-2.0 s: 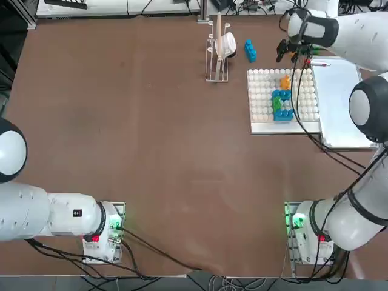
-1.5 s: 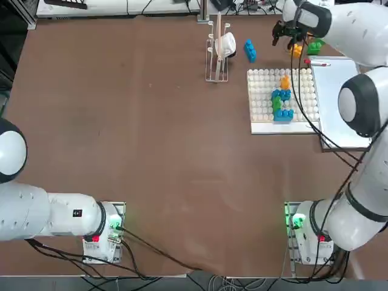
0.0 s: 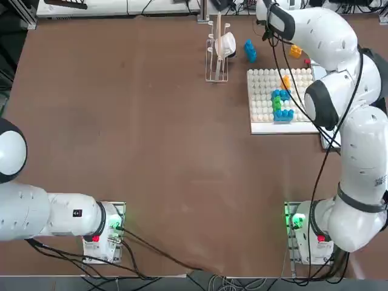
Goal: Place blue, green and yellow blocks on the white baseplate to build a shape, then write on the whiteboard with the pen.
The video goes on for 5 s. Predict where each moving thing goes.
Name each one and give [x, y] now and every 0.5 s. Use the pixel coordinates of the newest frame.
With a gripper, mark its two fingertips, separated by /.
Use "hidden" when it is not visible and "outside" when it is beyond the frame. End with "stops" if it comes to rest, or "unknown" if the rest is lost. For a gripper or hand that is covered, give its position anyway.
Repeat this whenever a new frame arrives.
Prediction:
right gripper: [264, 40]/[278, 41] [259, 42]/[273, 42] [253, 44]/[267, 44] [249, 44]/[264, 44] [246, 44]/[262, 43] [246, 44]/[261, 43] [245, 46]/[260, 45] [245, 48]/[259, 47] [245, 49]/[258, 48] stops

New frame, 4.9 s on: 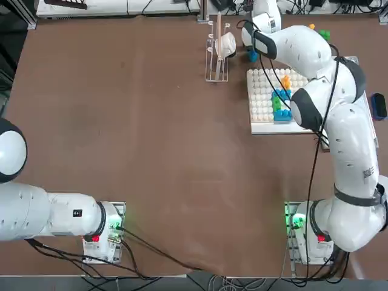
long blue block: [252, 51] [251, 51] [251, 50] [259, 49] [271, 47] [278, 50] [279, 58] [280, 63] [280, 67] [280, 71] [280, 72]
right gripper: [248, 50]/[256, 49] [247, 48]/[256, 48] [248, 47]/[256, 48] [256, 45]/[264, 46] [268, 41]/[275, 44] [276, 44]/[283, 48] [279, 52]/[284, 58] [280, 57]/[284, 63] [281, 62]/[284, 68] [281, 67]/[284, 73] [281, 68]/[284, 74]

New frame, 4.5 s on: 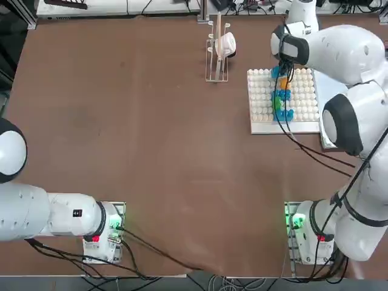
right gripper: [281, 67]/[284, 73] [281, 68]/[284, 74] [281, 68]/[284, 75] [281, 69]/[284, 76] [281, 70]/[283, 77] [281, 70]/[283, 77] [280, 71]/[283, 78] [280, 72]/[283, 78] [280, 72]/[283, 78] [279, 69]/[283, 78] [279, 55]/[285, 70]

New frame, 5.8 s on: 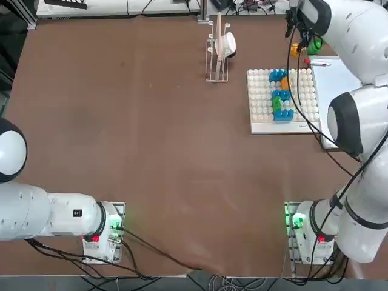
right gripper: [287, 36]/[298, 52] [291, 36]/[305, 48] [294, 36]/[310, 46] [292, 38]/[308, 45] [289, 42]/[305, 47] [296, 42]/[311, 50] [306, 41]/[317, 53] [309, 44]/[316, 56] [309, 47]/[313, 61] [306, 52]/[310, 65] [306, 55]/[309, 67]

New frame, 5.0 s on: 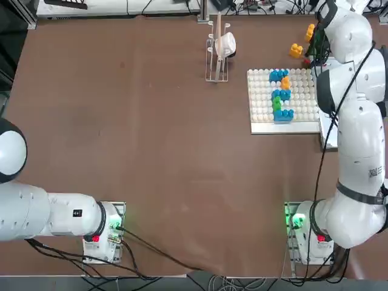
white marker pen with red cap: [318, 64] [318, 64] [318, 64] [318, 64] [317, 63] [317, 63] [316, 61] [317, 55] [320, 48] [326, 45] [338, 57]
right gripper: [306, 55]/[309, 67] [306, 55]/[309, 68] [305, 56]/[307, 67] [305, 57]/[307, 66] [304, 58]/[306, 65] [304, 59]/[305, 64] [305, 57]/[305, 62] [306, 50]/[307, 56] [311, 42]/[312, 49] [318, 40]/[319, 47] [332, 50]/[333, 58]

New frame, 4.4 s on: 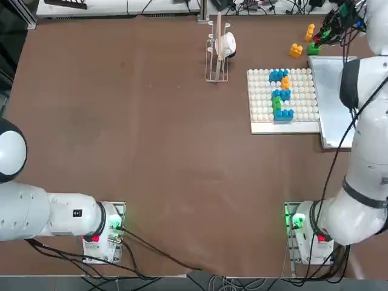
white marker pen with red cap: [323, 42] [335, 54] [347, 66] [351, 78] [351, 88] [349, 93] [348, 95] [345, 95] [342, 94] [338, 92] [334, 90]
right gripper: [315, 37]/[316, 44] [328, 48]/[329, 56] [342, 59]/[343, 67] [346, 70]/[347, 79] [347, 80]/[347, 88] [346, 85]/[346, 94] [344, 87]/[344, 95] [341, 87]/[341, 95] [338, 86]/[337, 93] [334, 84]/[333, 92] [330, 81]/[330, 89]

